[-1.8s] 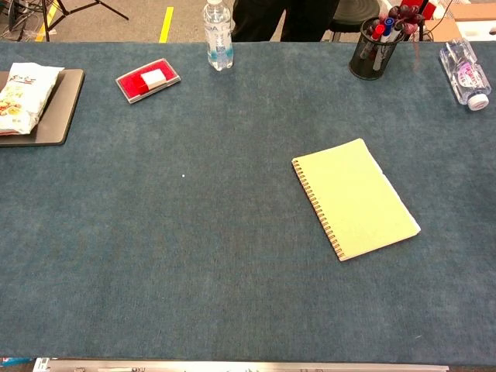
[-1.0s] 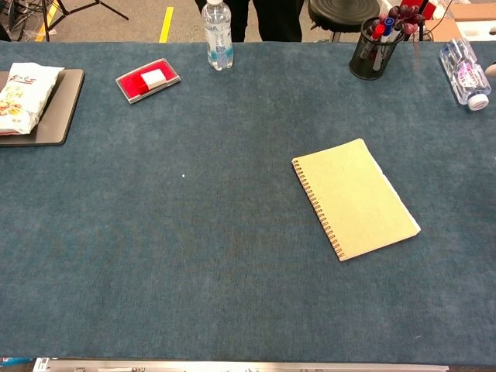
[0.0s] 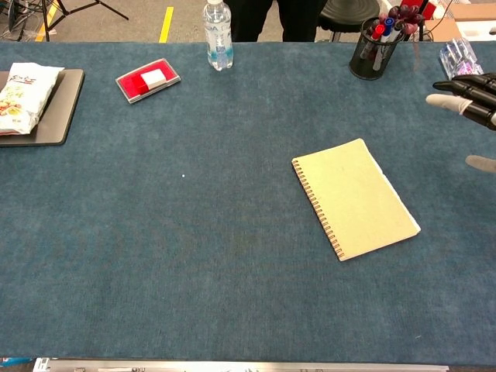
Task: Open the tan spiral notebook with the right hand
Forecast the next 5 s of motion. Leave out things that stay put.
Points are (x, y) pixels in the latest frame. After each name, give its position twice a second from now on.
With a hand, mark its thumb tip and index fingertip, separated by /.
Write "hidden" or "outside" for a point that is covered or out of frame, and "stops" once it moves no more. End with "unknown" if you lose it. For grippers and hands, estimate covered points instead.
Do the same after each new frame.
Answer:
tan spiral notebook: (356, 199) (356, 199) (356, 199) (356, 199) (356, 199) (356, 199) (352, 198) (345, 194) stops
black and silver robot hand: (467, 160)/(428, 99) (433, 178)/(390, 127) (426, 190)/(382, 142) (418, 201)/(374, 157) (413, 206)/(368, 162) (408, 209)/(364, 165) (402, 209)/(360, 164) (395, 201)/(354, 153) (389, 203)/(348, 156) (390, 209)/(350, 165) (385, 208)/(345, 162)

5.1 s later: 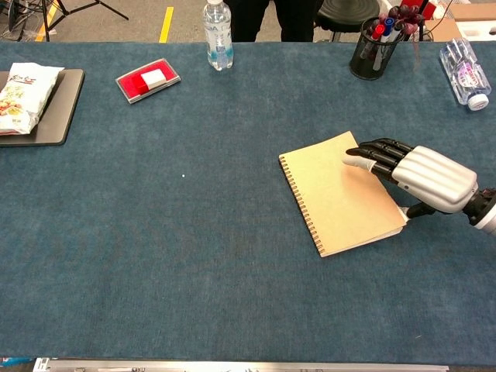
tan spiral notebook: (342, 195) (342, 194) (342, 194) (343, 197) (364, 196) (386, 197) (379, 204) (375, 205) (368, 204) (362, 203) (341, 208)
black and silver robot hand: (384, 208)/(343, 160) (382, 208)/(343, 165) (382, 205)/(347, 169) (381, 199)/(369, 191) (406, 194)/(394, 186) (423, 190)/(408, 188) (384, 194)/(373, 199) (357, 193)/(345, 196) (342, 204)/(315, 142) (329, 200)/(305, 115) (310, 193)/(287, 106)

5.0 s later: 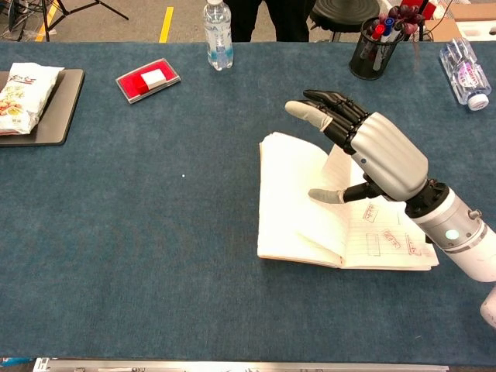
black and silver robot hand: (310, 193)/(287, 106) (317, 184)/(299, 91) (336, 171)/(327, 69) (367, 163)/(365, 54) (395, 182)/(373, 89) (410, 210)/(369, 133) (413, 238)/(361, 171) (422, 245)/(367, 182) (424, 242)/(371, 177) (435, 208)/(395, 127) (487, 163)/(477, 53)

